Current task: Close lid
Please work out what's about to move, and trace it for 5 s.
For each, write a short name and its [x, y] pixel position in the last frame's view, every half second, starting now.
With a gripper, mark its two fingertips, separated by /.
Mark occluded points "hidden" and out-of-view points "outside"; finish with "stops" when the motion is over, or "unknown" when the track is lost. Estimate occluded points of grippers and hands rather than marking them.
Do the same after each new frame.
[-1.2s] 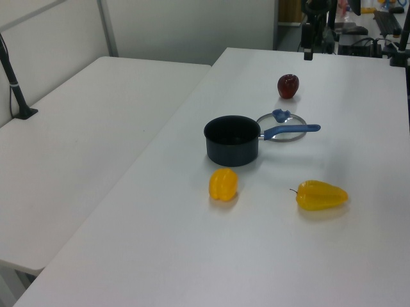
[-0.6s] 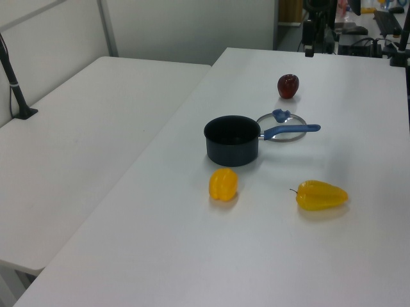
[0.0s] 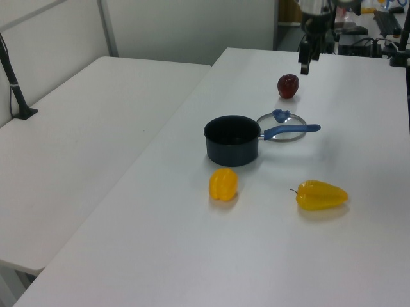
glass lid with blue knob: [282, 126] [282, 126] [282, 126] [282, 126] [282, 126] [282, 126] [281, 126] [280, 110] [264, 87] [244, 100] [233, 115]
gripper: [315, 60]/[305, 73] [306, 95]/[297, 108] [289, 102]/[282, 115] [288, 102]/[283, 116] [285, 101]/[277, 113] [285, 107]/[278, 119] [284, 110]/[277, 120] [281, 108]/[276, 116] [270, 69]/[263, 75] [243, 84]/[238, 92] [232, 98]/[227, 107]

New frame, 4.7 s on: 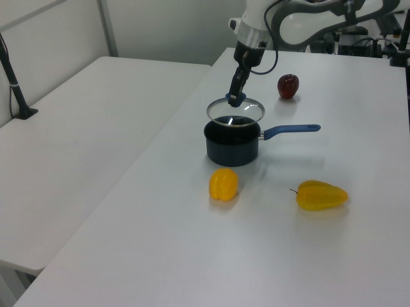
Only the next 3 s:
glass lid with blue knob: [236, 111] [231, 119] [234, 124] [232, 126] stops
gripper: [237, 95]/[232, 104] [232, 104]/[227, 112] [235, 110]/[231, 119] [233, 113]/[229, 122] [231, 113]/[226, 122] [234, 110]/[225, 123] [251, 95]/[242, 109]

